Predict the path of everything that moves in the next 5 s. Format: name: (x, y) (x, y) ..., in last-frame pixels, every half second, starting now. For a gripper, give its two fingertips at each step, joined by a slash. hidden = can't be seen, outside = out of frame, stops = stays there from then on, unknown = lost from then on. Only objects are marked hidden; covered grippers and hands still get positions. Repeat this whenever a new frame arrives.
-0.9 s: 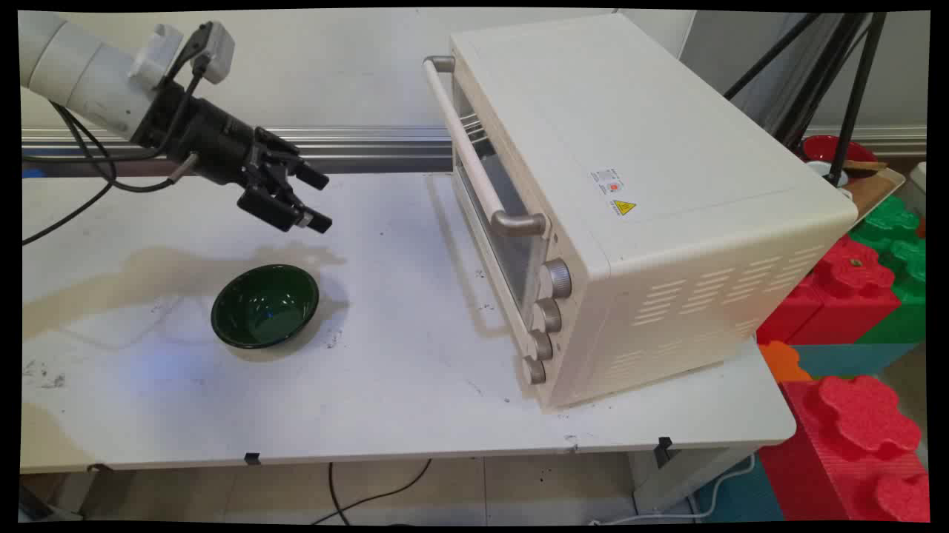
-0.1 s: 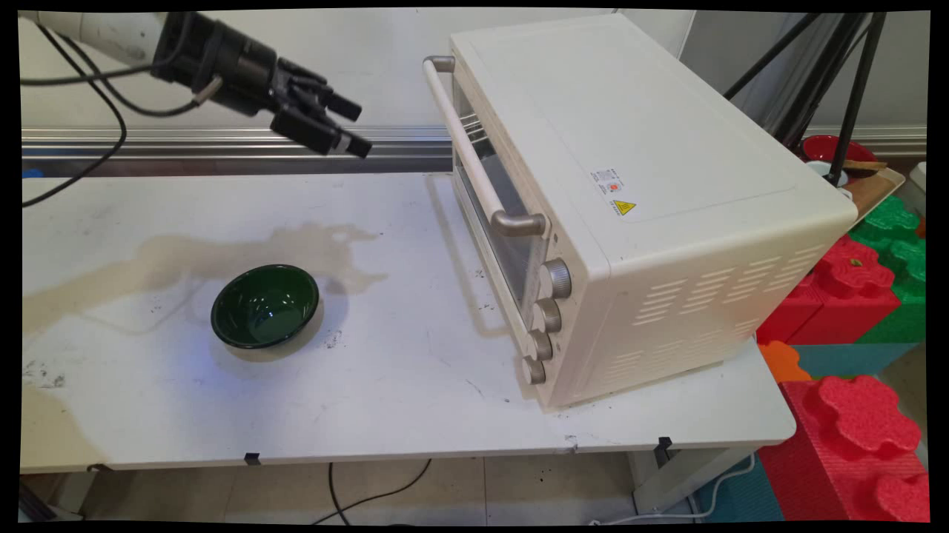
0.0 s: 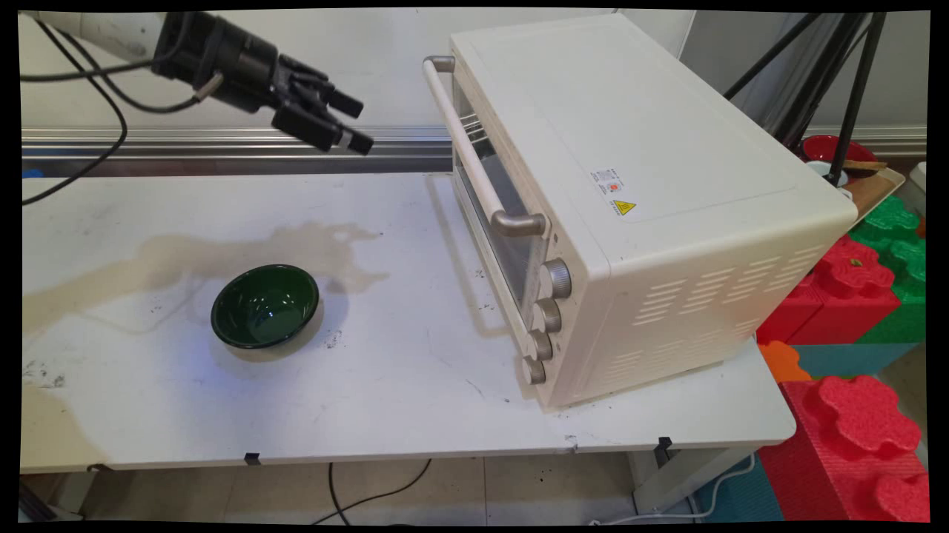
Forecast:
toaster oven glass door: (491, 192) (491, 192) (491, 192) (491, 193) (488, 194) (485, 196) (479, 198) (459, 210) (438, 222) (421, 236) (411, 249)
black robot gripper: (371, 147)/(360, 110) (399, 120)/(389, 86) (437, 119)/(425, 88) (464, 113)/(452, 107) (467, 126)/(453, 121) (470, 139)/(454, 134) (468, 153)/(451, 149) (433, 183)/(415, 178) (397, 212)/(379, 208) (367, 244)/(351, 240) (350, 269)/(335, 265)

